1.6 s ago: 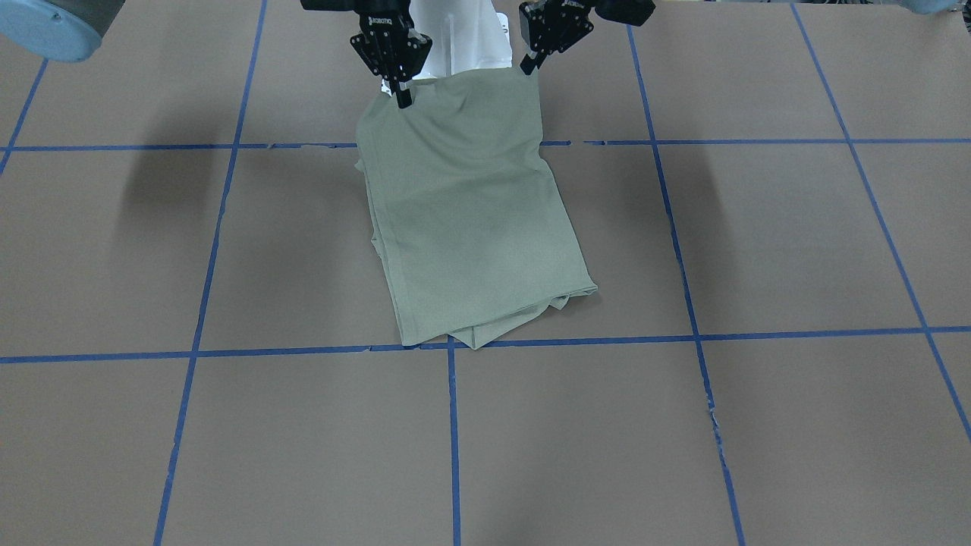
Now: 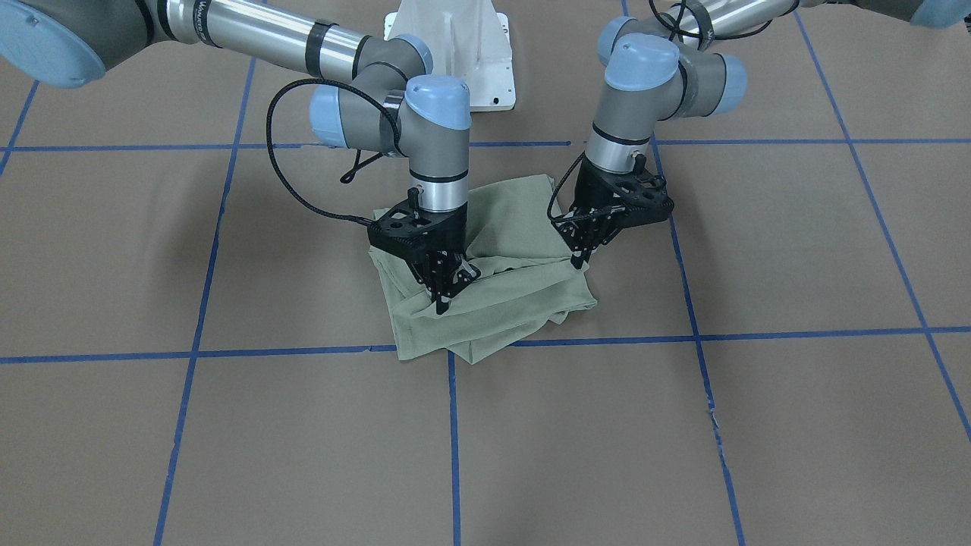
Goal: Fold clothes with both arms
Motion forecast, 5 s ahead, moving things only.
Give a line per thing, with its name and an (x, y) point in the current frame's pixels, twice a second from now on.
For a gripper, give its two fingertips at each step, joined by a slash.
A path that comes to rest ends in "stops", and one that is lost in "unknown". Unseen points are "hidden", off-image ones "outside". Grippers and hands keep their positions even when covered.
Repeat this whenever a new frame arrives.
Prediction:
pale green garment: (484, 273) (480, 277) (477, 280) (475, 282) (475, 282) (475, 281) (475, 281) (473, 283) (469, 289) stops
robot's left gripper: (579, 265)/(577, 266) (582, 268)/(580, 268) (596, 264)/(572, 266) (622, 258)/(570, 257) (623, 258)/(571, 256) (623, 257)/(571, 256) (624, 257)/(571, 256) (624, 257)/(572, 257) (626, 256)/(573, 255) (643, 226)/(588, 220) (783, 190)/(715, 179)
robot's right gripper: (441, 312)/(439, 311) (432, 323)/(430, 323) (454, 322)/(421, 313) (482, 288)/(427, 284) (468, 320)/(419, 309) (460, 328)/(428, 319) (451, 326)/(439, 323) (414, 360)/(413, 359) (436, 375)/(413, 367) (449, 373)/(387, 360) (290, 318)/(212, 324)

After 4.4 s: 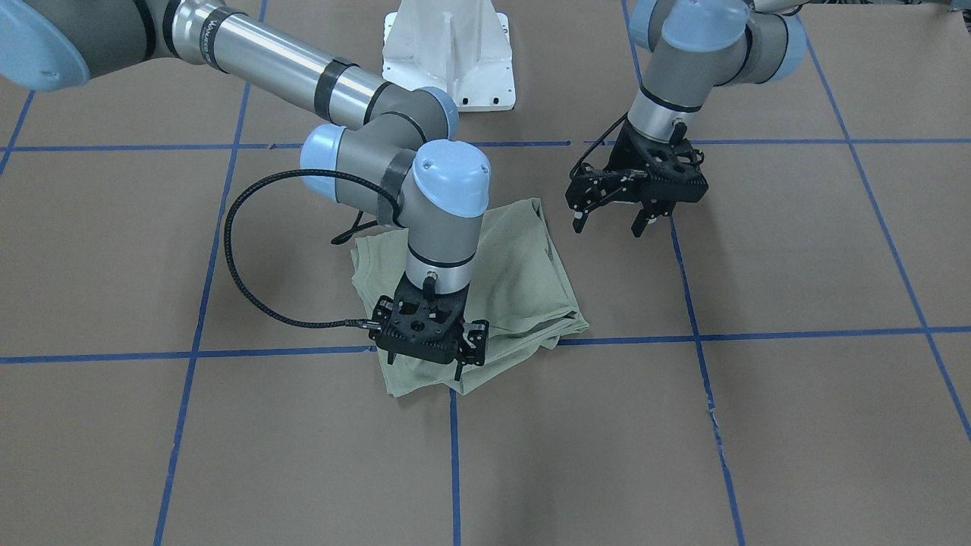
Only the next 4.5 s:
robot's left gripper: (633, 236)/(579, 232) (744, 192)/(680, 182) outside/(904, 166) outside outside outside stops
robot's right gripper: (454, 376)/(396, 362) (343, 331)/(269, 332) (39, 270)/outside outside outside outside stops

